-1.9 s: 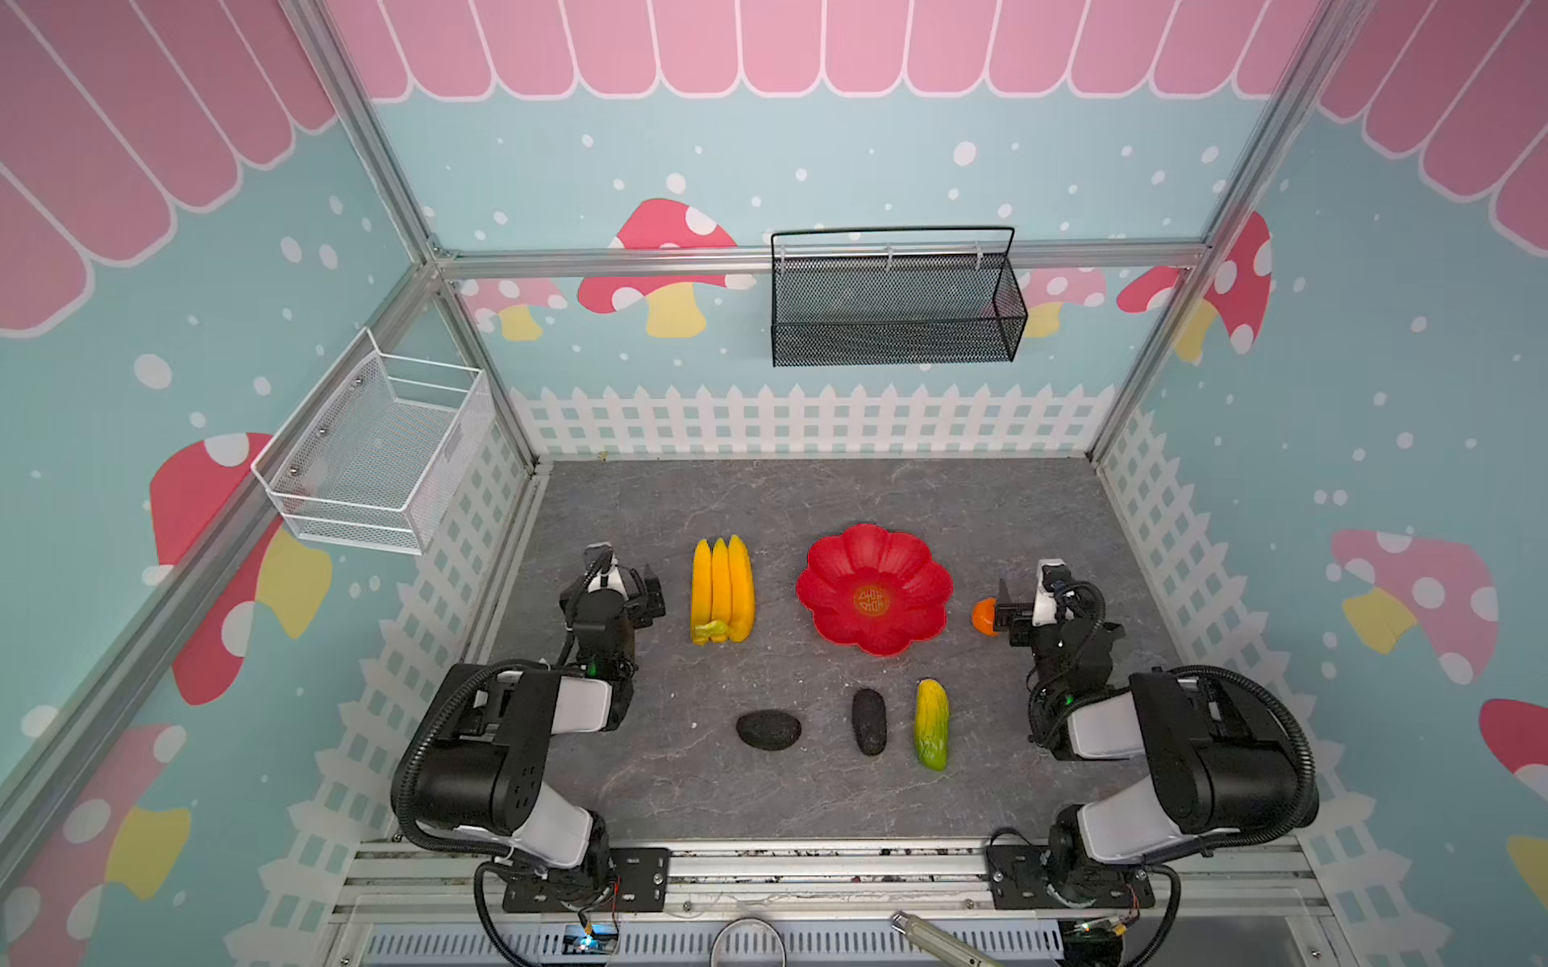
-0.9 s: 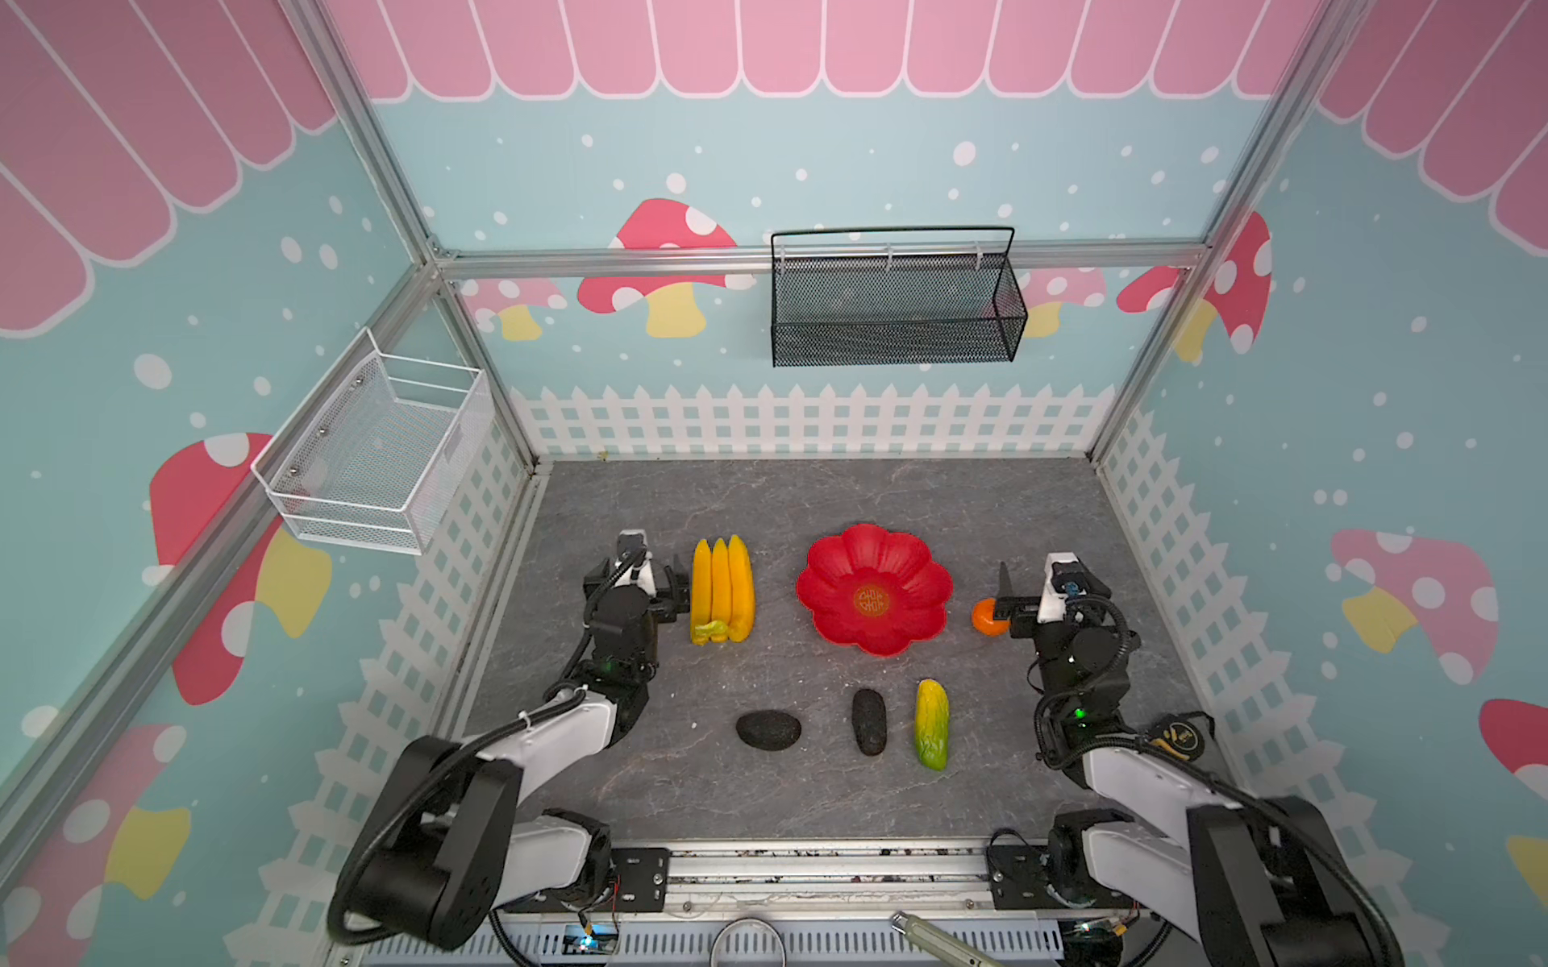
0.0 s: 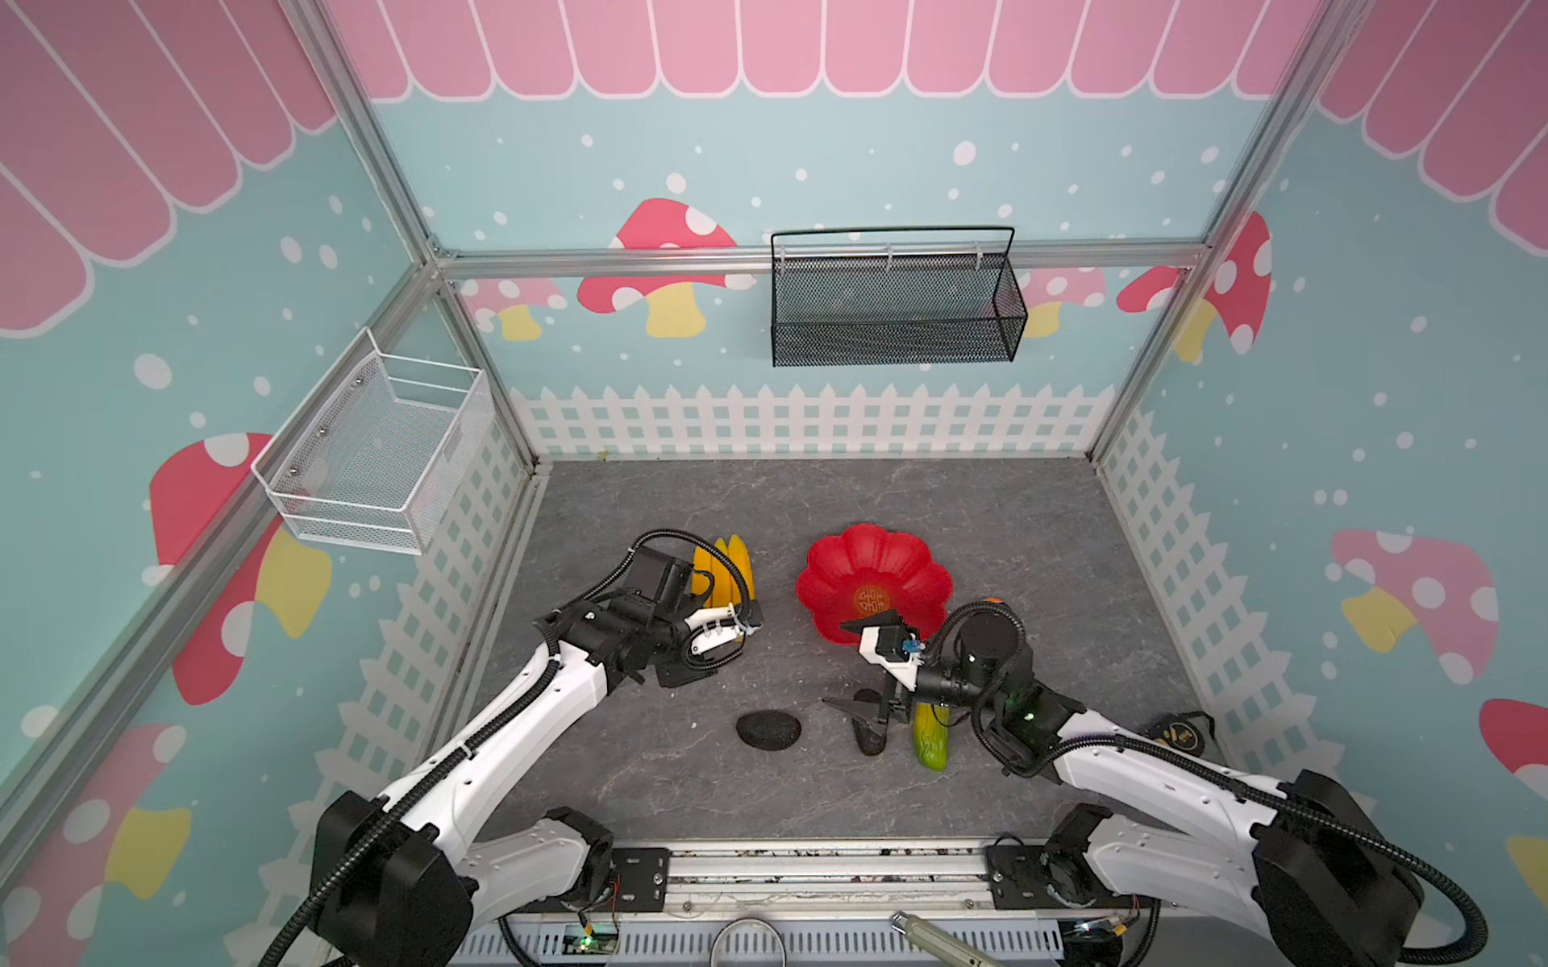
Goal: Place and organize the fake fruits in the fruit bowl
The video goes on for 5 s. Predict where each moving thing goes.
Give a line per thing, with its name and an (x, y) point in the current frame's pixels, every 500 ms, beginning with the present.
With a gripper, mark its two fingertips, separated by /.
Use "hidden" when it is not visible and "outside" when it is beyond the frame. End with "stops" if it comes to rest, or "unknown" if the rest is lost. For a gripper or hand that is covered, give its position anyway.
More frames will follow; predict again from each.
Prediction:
yellow banana bunch: (721, 590) (721, 590) (723, 590) (762, 559) (861, 558) (880, 587) stops
left gripper: (694, 674)/(731, 641) (698, 652)/(734, 627) (705, 644)/(737, 624) (743, 622)/(776, 608) (837, 621)/(871, 609) (859, 629)/(890, 619) (856, 636)/(888, 626) (851, 636)/(900, 616) (817, 654)/(862, 623) (774, 718)/(808, 676) (751, 752)/(776, 711)
right gripper: (825, 701)/(847, 626) (821, 705)/(841, 630) (820, 706)/(839, 631) (868, 638)/(907, 585) (941, 595)/(989, 575) (946, 600)/(987, 580) (946, 602)/(984, 585) (946, 600)/(987, 585) (936, 619)/(975, 595) (906, 669)/(939, 625) (888, 699)/(917, 643)

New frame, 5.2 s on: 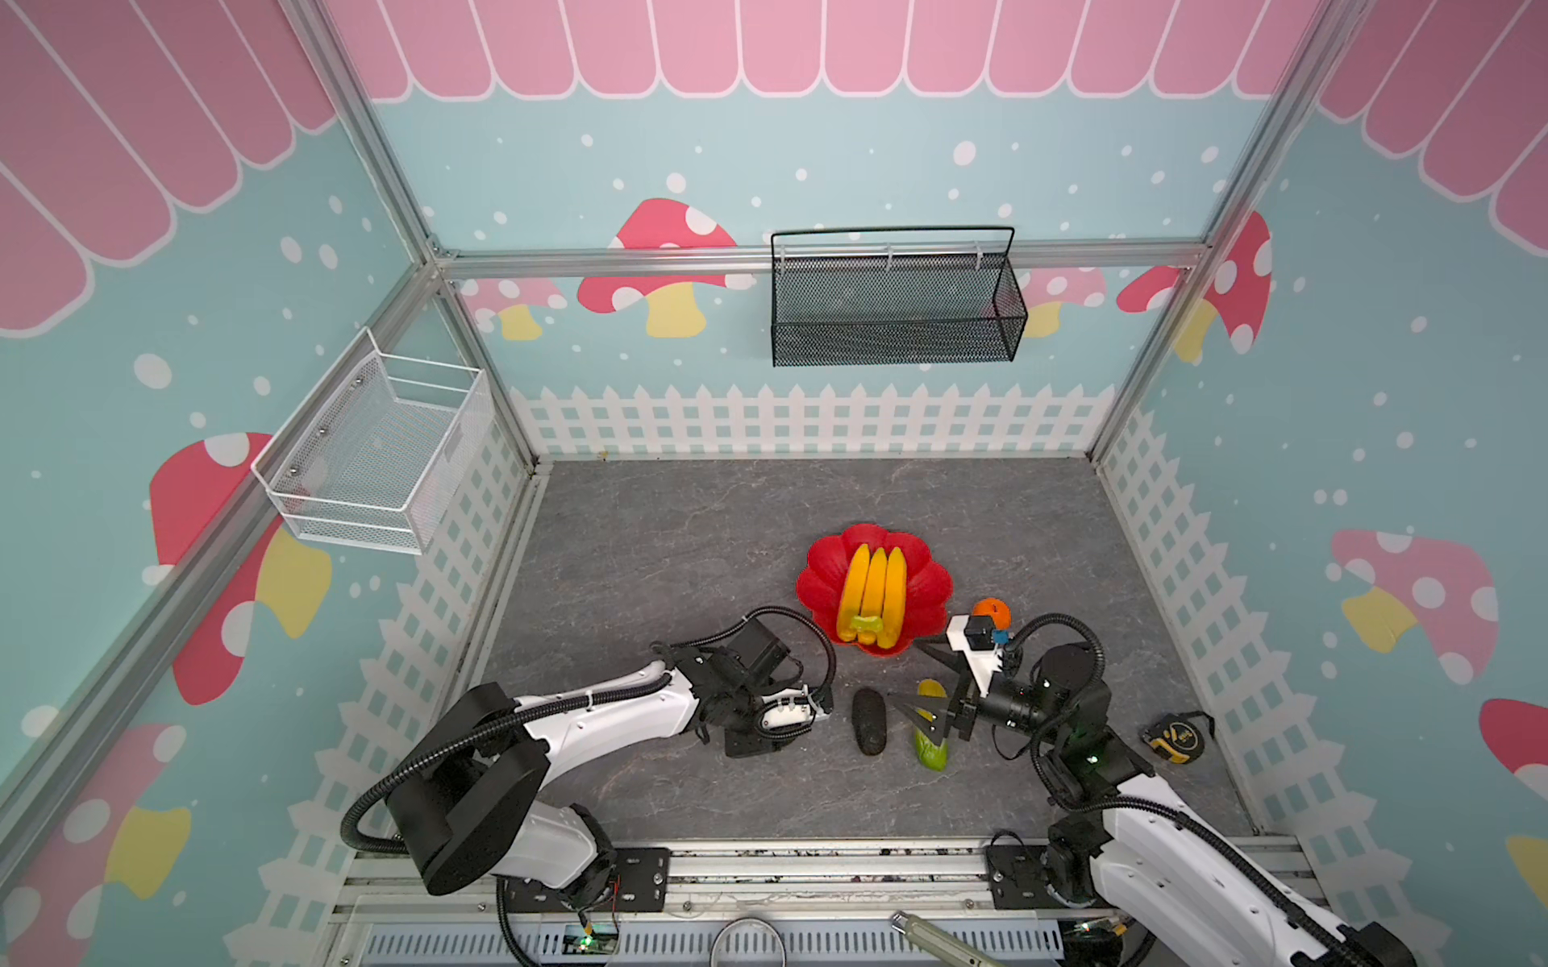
dark avocado: (767, 728) (806, 617) (832, 556) (835, 568) stops
dark avocado: (868, 720) (868, 720) (868, 720) (868, 720) (868, 720) (868, 720) (868, 720) (868, 720) (865, 719) (840, 692) (796, 589)
left gripper: (755, 747)/(776, 713) (791, 628)/(823, 611) (815, 558)/(851, 558) (818, 570)/(852, 572) (822, 575)/(856, 577) (820, 586)/(857, 583) (809, 640)/(857, 619) (844, 732)/(890, 718) (848, 729)/(887, 719) (822, 702)/(861, 690) (778, 597)/(816, 590)
right gripper: (888, 699)/(917, 643) (889, 692)/(920, 640) (893, 684)/(924, 636) (893, 684)/(924, 636) (893, 684)/(924, 636) (893, 684)/(924, 636) (894, 688)/(927, 643) (899, 716)/(929, 674) (904, 729)/(929, 687) (900, 729)/(930, 694) (891, 710)/(923, 680)

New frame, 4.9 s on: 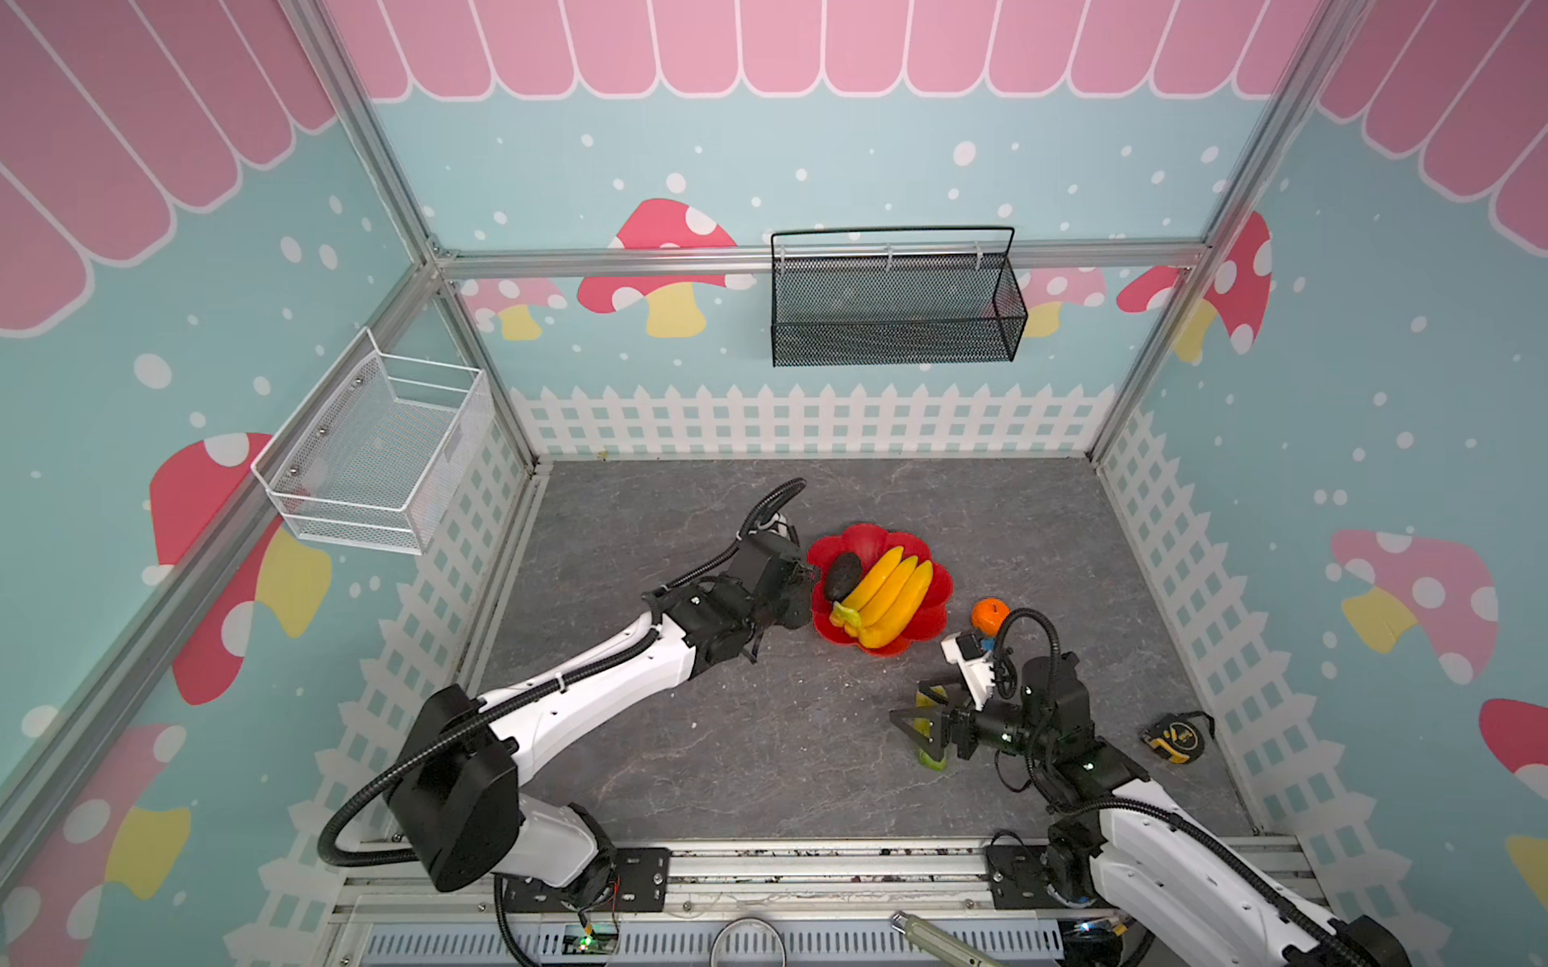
dark avocado: (793, 600) (807, 568) (818, 575) stops
yellow-green papaya: (931, 723) (931, 723) (931, 723) (931, 723) (931, 716) (931, 696) (907, 609) (871, 525) (866, 549) stops
left gripper: (774, 607)/(813, 600) (790, 576)/(827, 571) (803, 584)/(841, 579) (809, 601)/(851, 590) (807, 651)/(849, 628) (811, 674)/(851, 646) (792, 649)/(824, 619) (779, 614)/(808, 583) (784, 614)/(813, 583) (784, 616)/(813, 583) (808, 647)/(847, 613)
right gripper: (893, 716)/(924, 684) (891, 693)/(926, 671) (901, 685)/(938, 673) (910, 689)/(946, 682) (915, 698)/(949, 692) (918, 697)/(950, 687) (896, 621)/(925, 609) (861, 534)/(888, 525) (854, 554)/(883, 544) (850, 542)/(887, 536) (925, 591)/(944, 566)

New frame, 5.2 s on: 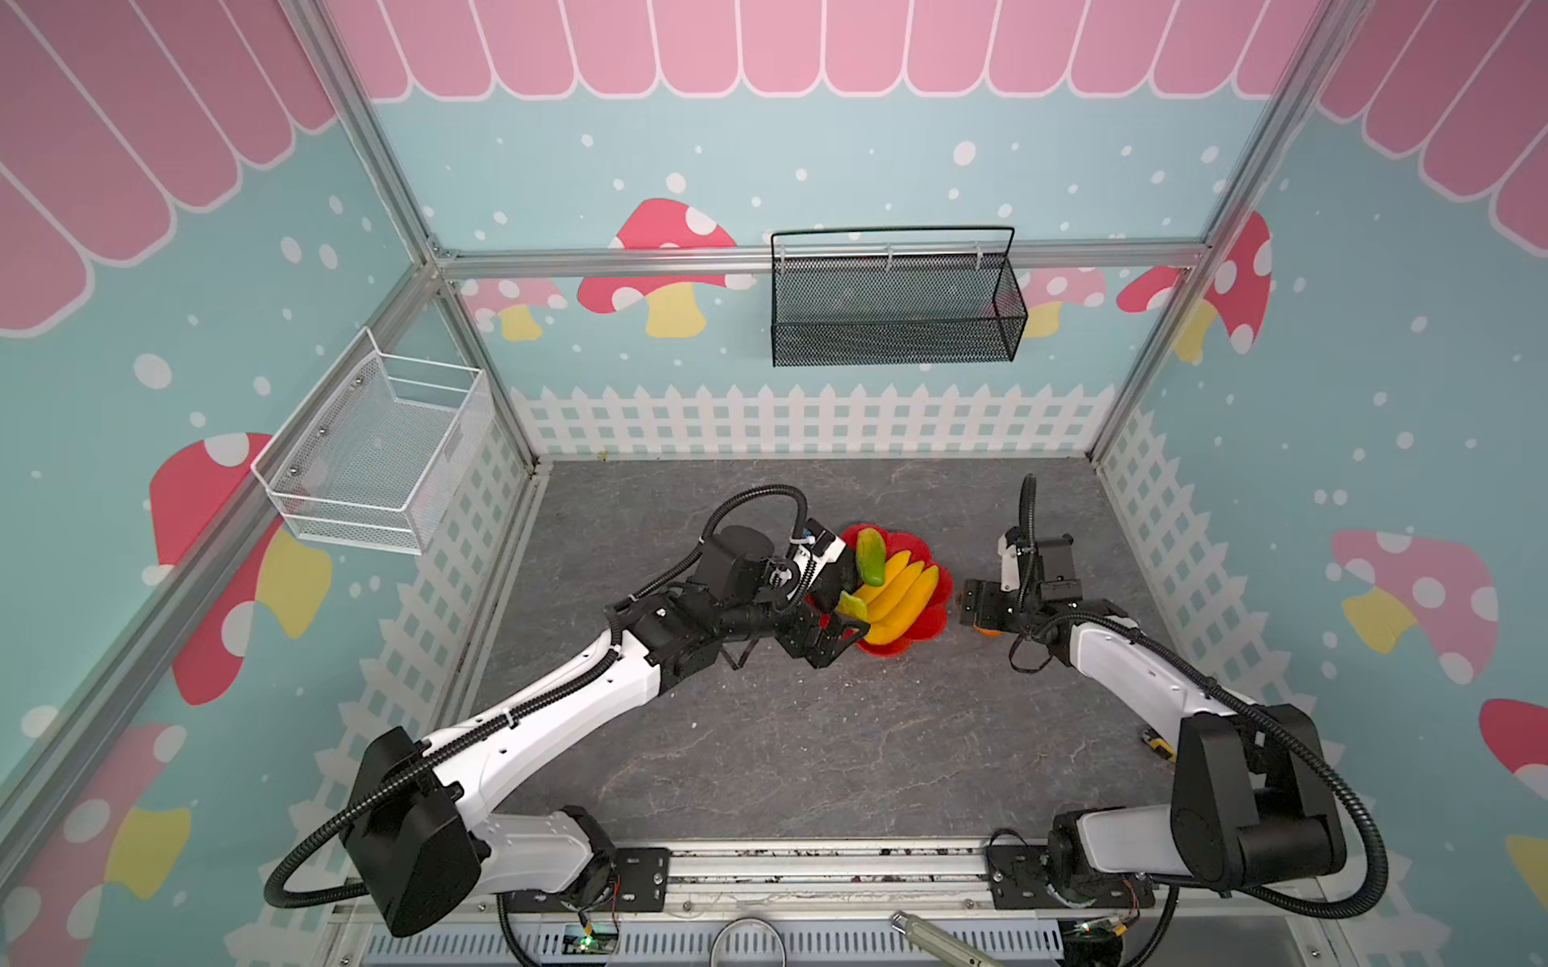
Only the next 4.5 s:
small orange: (989, 616) hidden hidden hidden (925, 619) stops
left gripper: (820, 662)/(863, 629) (820, 662)/(863, 629) (820, 662)/(863, 629) (820, 663)/(863, 629) (820, 665)/(863, 629) (819, 664)/(863, 628) (801, 659)/(844, 622) (662, 642)/(697, 602) (559, 626)/(641, 607) (566, 593)/(646, 578)
right gripper: (963, 616)/(972, 583) (969, 629)/(976, 595) (974, 628)/(979, 596) (947, 629)/(953, 598) (916, 636)/(924, 605) (915, 637)/(922, 605) (936, 623)/(932, 585) (1029, 653)/(1037, 621) (1034, 659)/(1061, 622) (1011, 603)/(1079, 594)

